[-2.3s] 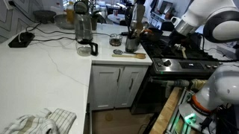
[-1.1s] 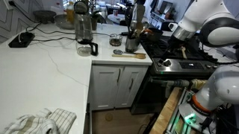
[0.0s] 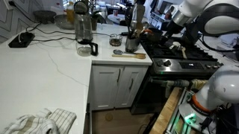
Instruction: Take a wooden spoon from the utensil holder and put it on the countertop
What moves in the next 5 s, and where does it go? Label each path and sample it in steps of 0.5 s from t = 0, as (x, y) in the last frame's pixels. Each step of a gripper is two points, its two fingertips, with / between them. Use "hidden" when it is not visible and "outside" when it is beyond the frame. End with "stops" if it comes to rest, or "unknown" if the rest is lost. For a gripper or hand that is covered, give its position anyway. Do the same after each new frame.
wooden spoon: (136, 35) (136, 35) (136, 35) (136, 35) (136, 35) (136, 33) (137, 28) (145, 22) (149, 18) (155, 22) (149, 34)
gripper: (164, 40)/(158, 47) (161, 28)/(153, 36) (152, 20)/(144, 28) (145, 20)/(139, 24) (142, 23)/(138, 26) (141, 20)/(141, 20) (146, 11)/(145, 12) (155, 4)/(155, 5) outside (172, 7)/(172, 7) (164, 27)/(164, 27)

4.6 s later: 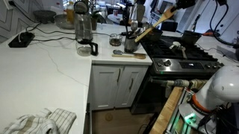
wooden spoon: (157, 23) (147, 37) (141, 43) (139, 44) (130, 47) (121, 46) (115, 46) (108, 46) (104, 46) (103, 47) (104, 49)
glass carafe with black handle: (86, 48) (86, 48) (86, 48) (86, 48) (86, 48) (86, 48) (85, 48) (83, 48) (77, 48) (75, 48) (75, 48)
gripper: (172, 12)/(171, 11) (162, 30)/(162, 29) (156, 39)/(156, 38) (154, 40)/(154, 39) (145, 43)/(144, 43) (135, 42)/(134, 42) (126, 43)/(126, 42) (121, 43)/(120, 42) (116, 44)/(116, 43) (115, 44)/(114, 44) (117, 46)/(117, 45)

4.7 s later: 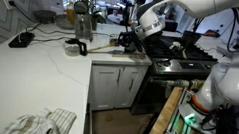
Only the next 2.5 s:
wooden spoon: (103, 47) (104, 50) (105, 54) stops
gripper: (115, 45)/(115, 44) (119, 48)/(118, 47) (125, 56)/(121, 50) (127, 54)/(121, 47) (131, 53)/(125, 47) (144, 52)/(136, 47)

